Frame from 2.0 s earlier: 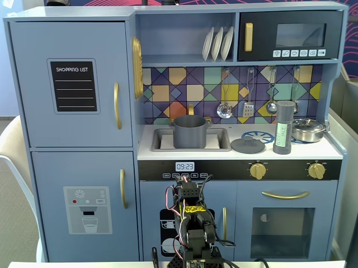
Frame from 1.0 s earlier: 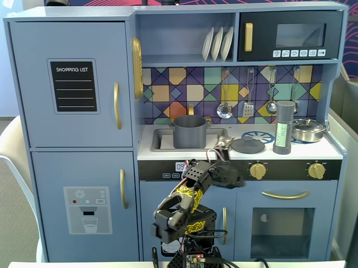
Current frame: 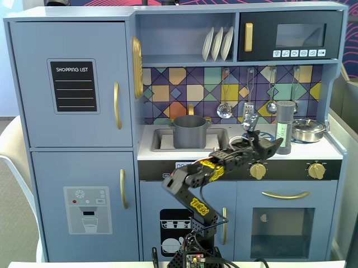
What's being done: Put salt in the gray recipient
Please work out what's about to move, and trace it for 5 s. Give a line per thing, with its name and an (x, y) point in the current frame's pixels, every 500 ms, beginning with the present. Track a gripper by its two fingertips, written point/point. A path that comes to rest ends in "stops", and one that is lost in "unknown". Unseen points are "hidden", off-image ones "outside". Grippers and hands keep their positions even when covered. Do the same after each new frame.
gray salt shaker: (284, 127) (284, 127) (284, 123) (253, 108) (215, 90) (188, 85) (174, 87) (172, 91) (174, 96) (173, 95) (172, 94)
black robot gripper: (268, 138)/(282, 139) (276, 127)/(293, 129) (277, 117)/(295, 119) (246, 104)/(264, 105) (207, 89)/(226, 90) (184, 77)/(194, 90) (179, 75)/(176, 96) (180, 82)/(170, 99) (183, 89)/(168, 103) (181, 88)/(168, 102) (180, 87)/(166, 102)

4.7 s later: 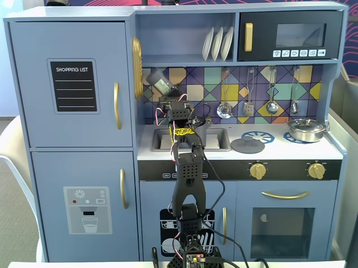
gray salt shaker: (173, 94) (171, 94) (186, 96) (226, 100) (266, 105) (271, 120) (279, 127) (283, 128) stops
black robot gripper: (181, 87)/(167, 102) (179, 87)/(166, 102) (192, 89)/(184, 102) (226, 95)/(231, 104) (261, 100)/(278, 105) (265, 114)/(284, 115) (273, 121)/(291, 123) (278, 121)/(296, 124) (273, 129)/(289, 132) (262, 147)/(271, 150) (187, 178)/(192, 178)

